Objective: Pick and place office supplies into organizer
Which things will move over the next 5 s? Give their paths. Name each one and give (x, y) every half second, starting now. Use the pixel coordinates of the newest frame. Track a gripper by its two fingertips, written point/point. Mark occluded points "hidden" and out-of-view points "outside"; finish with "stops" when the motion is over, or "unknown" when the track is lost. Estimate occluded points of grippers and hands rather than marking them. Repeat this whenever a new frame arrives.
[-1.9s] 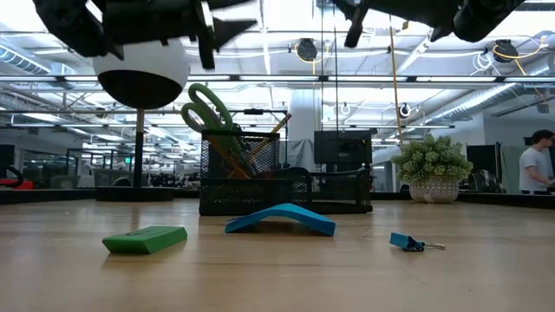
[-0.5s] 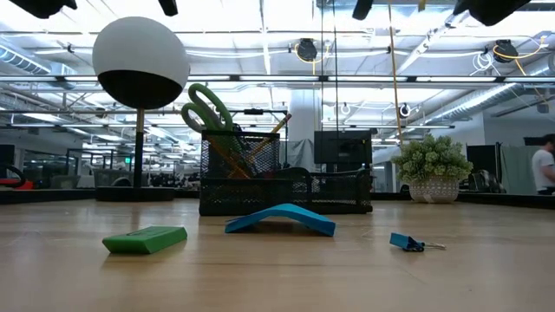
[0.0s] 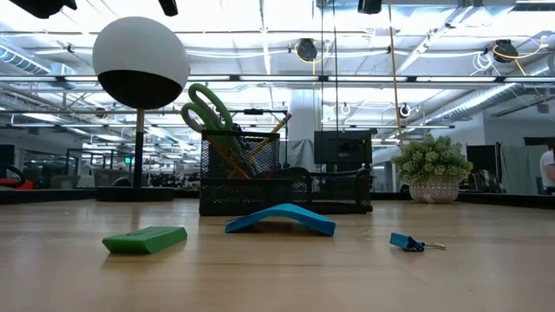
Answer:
robot's right gripper: outside outside (349, 20)/(369, 44) (475, 54)/(507, 61) outside outside outside outside outside outside outside

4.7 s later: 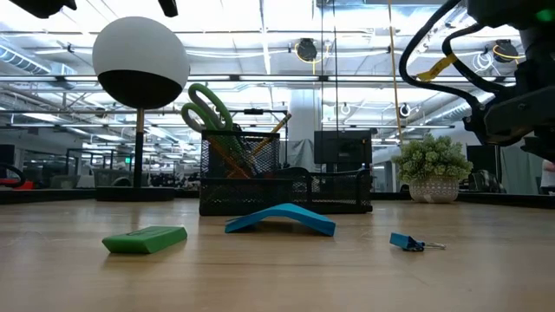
robot's right gripper: outside outside outside outside outside (404, 106)/(406, 109) (295, 29)/(297, 32) outside outside outside outside

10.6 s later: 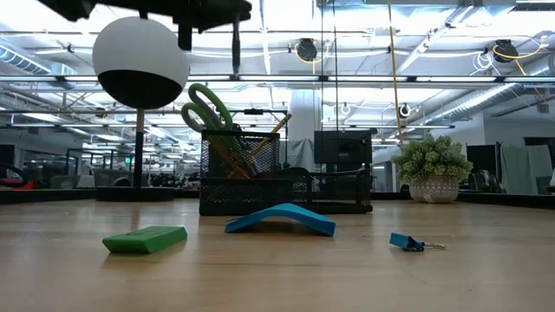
dark pen: (236, 35) (245, 51) (258, 75) (265, 99) (265, 107) (260, 135) (257, 152) stops
robot's left gripper: (250, 10)/(251, 6) (253, 37)/(254, 34) (271, 54)/(271, 50) (279, 77)/(280, 74) (280, 85)/(280, 83) (279, 93)/(280, 90) (278, 97)/(280, 87) (273, 52)/(272, 36) (242, 8)/outside outside outside

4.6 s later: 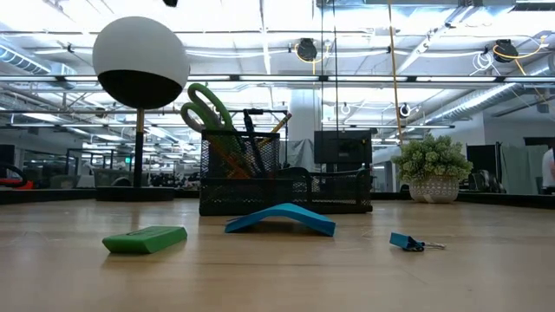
robot's left gripper: outside outside outside outside (168, 63)/(184, 41) (127, 62)/(147, 41) (125, 82)/(157, 63) (137, 127)/(187, 113) (127, 166)/(181, 158) (130, 229)/(188, 224) (132, 247)/(189, 245)

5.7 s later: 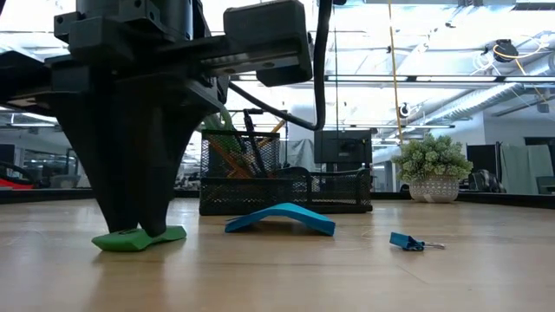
green eraser: (139, 238) (140, 238) (140, 237) (133, 237) (133, 237) (138, 226) (167, 175) (196, 124) (222, 87) (244, 75) (259, 87)
robot's left gripper: (162, 246)/(166, 246) (159, 247)/(172, 246) (125, 244)/(177, 246) (135, 243)/(164, 245) (149, 242)/(161, 243) (161, 225)/(171, 225) (176, 190)/(186, 190) (199, 110)/(207, 110) (215, 83)/(221, 82) (245, 70)/(249, 69) (257, 84)/(261, 83)

